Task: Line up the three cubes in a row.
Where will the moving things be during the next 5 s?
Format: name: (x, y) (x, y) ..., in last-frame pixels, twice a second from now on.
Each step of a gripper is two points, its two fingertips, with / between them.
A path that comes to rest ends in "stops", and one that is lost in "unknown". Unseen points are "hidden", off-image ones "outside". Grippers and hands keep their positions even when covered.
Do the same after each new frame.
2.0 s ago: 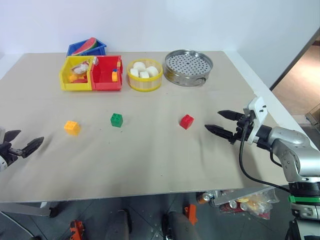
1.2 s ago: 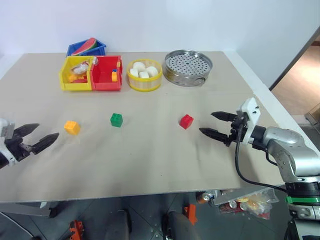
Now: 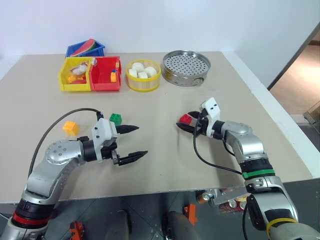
red cube block: (186, 121) (184, 122) (174, 135) (171, 142) stops
green cube block: (115, 120) (115, 120) (115, 120) (115, 120) (115, 120) (115, 120) (115, 120) (115, 120) (115, 119) (145, 132) (148, 144)
left gripper: (139, 128)/(148, 151) (133, 127)/(143, 148) (129, 135)/(140, 156) (129, 138)/(140, 159) (129, 137)/(140, 158) (106, 107)/(126, 118) (104, 115)/(125, 121) (106, 117)/(123, 121) (109, 118)/(122, 121) (142, 128)/(149, 136) (145, 139)/(152, 149)
right gripper: (187, 113)/(176, 124) (186, 117)/(179, 124) (174, 128)/(171, 139) (169, 134)/(168, 148) (167, 133)/(169, 152) (169, 117)/(169, 139) (170, 117)/(169, 139) (170, 111)/(167, 132) (170, 105)/(164, 124) (170, 102)/(165, 121) (174, 102)/(168, 122)

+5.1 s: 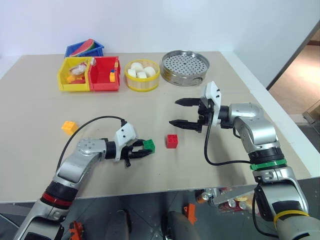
yellow cube block: (71, 128) (71, 128) (71, 128) (71, 128) hidden (71, 128) (71, 128) (70, 128) (79, 130) (125, 143) (124, 147)
left gripper: (146, 142)/(153, 151) (147, 140)/(153, 151) (148, 140)/(153, 151) (148, 139)/(153, 152) (141, 128)/(147, 147) (90, 112)/(106, 123) (60, 113)/(81, 118) (62, 124)/(80, 129) (75, 129)/(87, 133) (121, 140)/(129, 150) (121, 143)/(127, 154)
right gripper: (174, 103)/(169, 122) (175, 105)/(170, 126) (175, 108)/(172, 130) (173, 115)/(173, 138) (172, 116)/(173, 139) (171, 113)/(171, 136) (170, 110)/(169, 133) (169, 109)/(168, 132) (172, 110)/(170, 132) (174, 111)/(172, 134) (176, 113)/(174, 135)

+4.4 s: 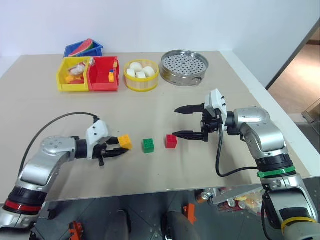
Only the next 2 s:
yellow cube block: (125, 143) (124, 146) (123, 149) stops
left gripper: (122, 140)/(129, 149) (121, 142)/(127, 153) (120, 145)/(125, 157) (122, 142)/(125, 158) (122, 140)/(123, 161)

